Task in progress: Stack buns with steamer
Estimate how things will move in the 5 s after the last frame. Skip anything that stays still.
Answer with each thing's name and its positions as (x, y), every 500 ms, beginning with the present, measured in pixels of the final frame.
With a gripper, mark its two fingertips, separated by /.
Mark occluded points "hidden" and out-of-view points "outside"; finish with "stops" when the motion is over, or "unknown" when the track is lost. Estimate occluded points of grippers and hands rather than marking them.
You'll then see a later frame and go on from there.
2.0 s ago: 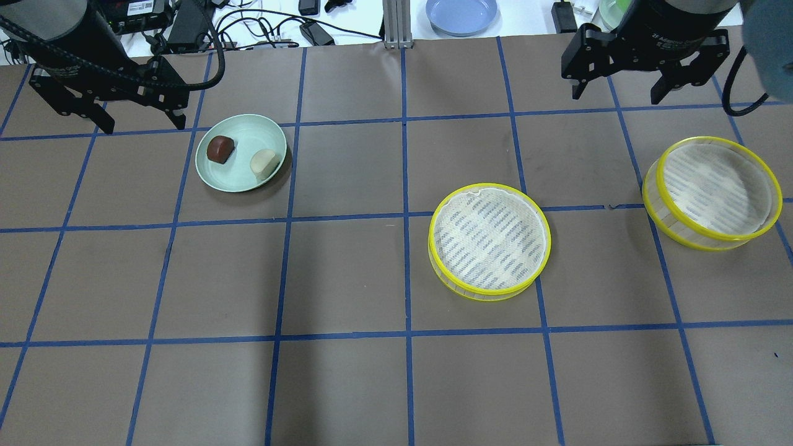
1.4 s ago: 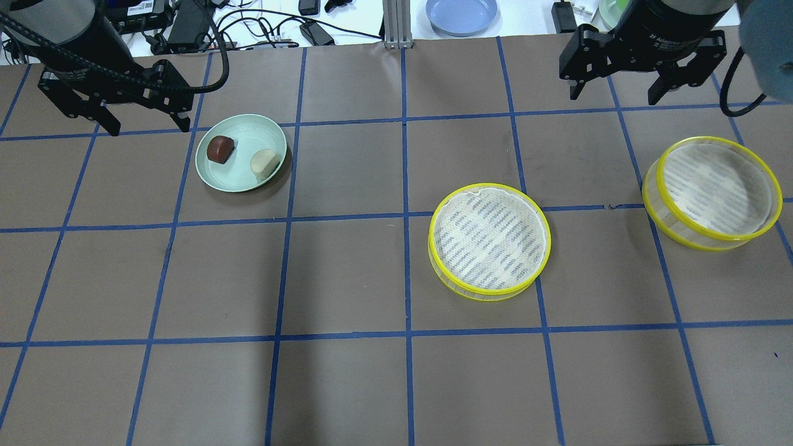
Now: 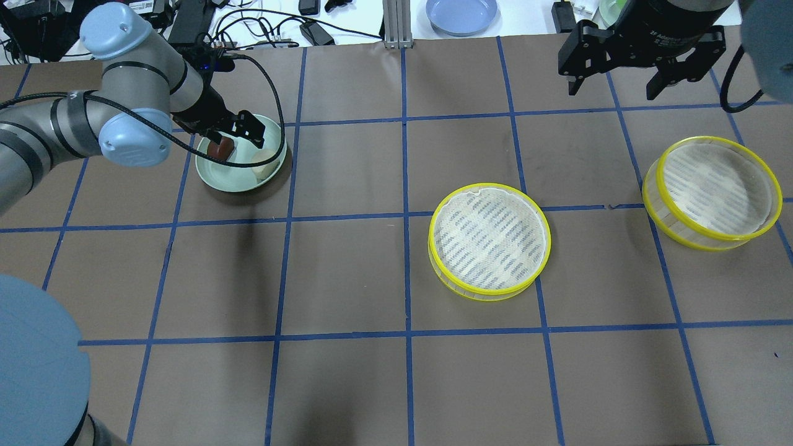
white bun: (264, 162) (264, 162) (264, 162) (264, 162) (264, 162) (260, 135) (335, 133) (423, 161) hidden hidden (455, 245)
yellow-rimmed steamer basket: (711, 193) (711, 193) (711, 193) (711, 193) (711, 193) (711, 193) (715, 194) (719, 196) (690, 186) (632, 181) (572, 198)
robot's left gripper: (221, 141)/(260, 144) (243, 160)/(275, 162) (250, 163)/(275, 165) (252, 161)/(273, 162) (257, 161)/(268, 162) (249, 142)/(252, 142) (302, 120)/(305, 120) (419, 158)/(421, 158) (452, 219)/(454, 219) (449, 232)/(462, 229) (410, 200)/(455, 190)
robot's right gripper: (574, 90)/(645, 95) (584, 88)/(656, 90) (706, 110)/(776, 104) (783, 142)/outside (765, 166)/outside (753, 179)/(785, 171) (763, 180)/(771, 178) (768, 179)/(772, 178) (756, 170)/(760, 169) (684, 160)/(688, 159) (634, 187)/(639, 187)

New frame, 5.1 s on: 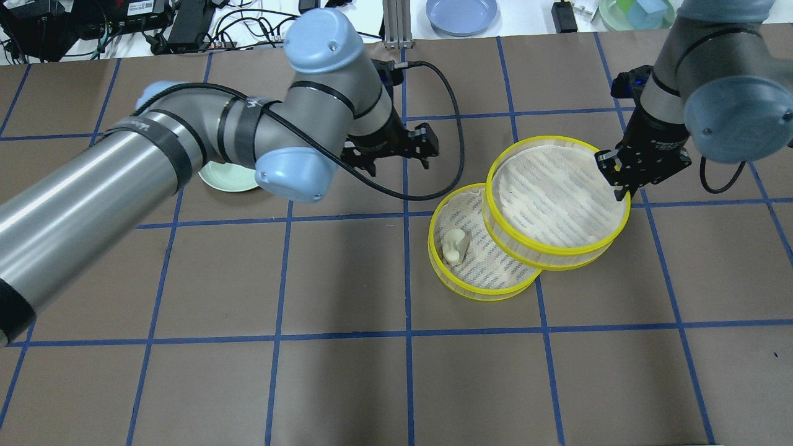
brown bun: hidden hidden (221, 149) (221, 149) (221, 149) (223, 150) (252, 134) (352, 135) (437, 177) (464, 212) (455, 225)
yellow-rimmed steamer basket: (555, 203) (509, 208) (494, 216) (494, 222) (494, 227) stops
robot's left gripper: (380, 176)/(428, 168) (264, 133)/(309, 131) (199, 134)/(242, 139) (202, 137)/(242, 144) (204, 145)/(241, 152) (219, 153)/(234, 155) (242, 135)/(249, 134) (352, 128)/(357, 127) (458, 184)/(463, 182) (460, 212)/(470, 209) (431, 220)/(473, 207)
robot's right gripper: (620, 196)/(625, 196) (568, 207)/(573, 207) (553, 215)/(558, 215) (553, 220)/(557, 220) (553, 224)/(558, 224) (553, 233)/(558, 233) (542, 190)/(580, 190) (551, 100)/(617, 103) (566, 77)/(640, 79) (563, 90)/(637, 92) (539, 95)/(613, 94)

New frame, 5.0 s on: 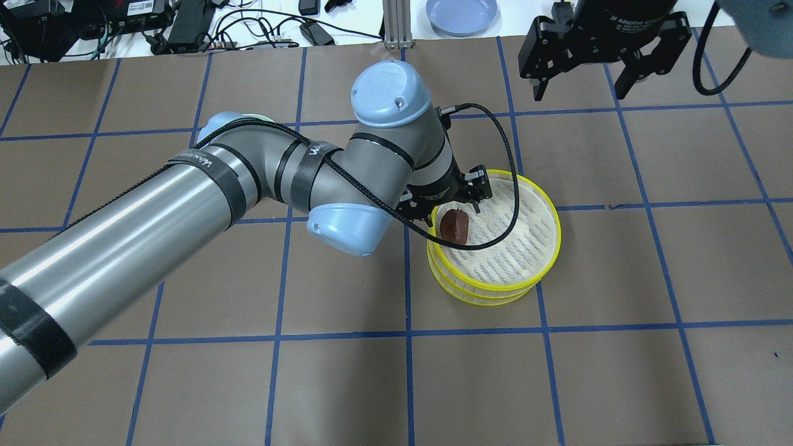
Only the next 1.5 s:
robot's left gripper: (431, 220)/(473, 207) (346, 178)/(395, 168) (241, 133)/(296, 127) (156, 123)/(218, 126)
robot's right gripper: (539, 95)/(613, 94) (535, 94)/(608, 93) (537, 78)/(610, 78) (538, 77)/(611, 77)

